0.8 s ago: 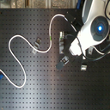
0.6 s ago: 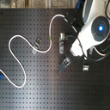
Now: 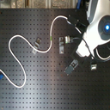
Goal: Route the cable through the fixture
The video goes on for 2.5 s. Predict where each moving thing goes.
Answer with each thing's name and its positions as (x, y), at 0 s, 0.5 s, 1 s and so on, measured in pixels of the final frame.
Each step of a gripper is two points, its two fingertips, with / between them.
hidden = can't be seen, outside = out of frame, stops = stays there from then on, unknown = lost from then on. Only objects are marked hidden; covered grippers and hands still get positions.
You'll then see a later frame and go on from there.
robot's right gripper: (84, 40)/(85, 39) (87, 43)/(87, 42) (87, 44)/(87, 43) (87, 44)/(87, 43) (85, 44)/(85, 43) (83, 44)/(83, 43)

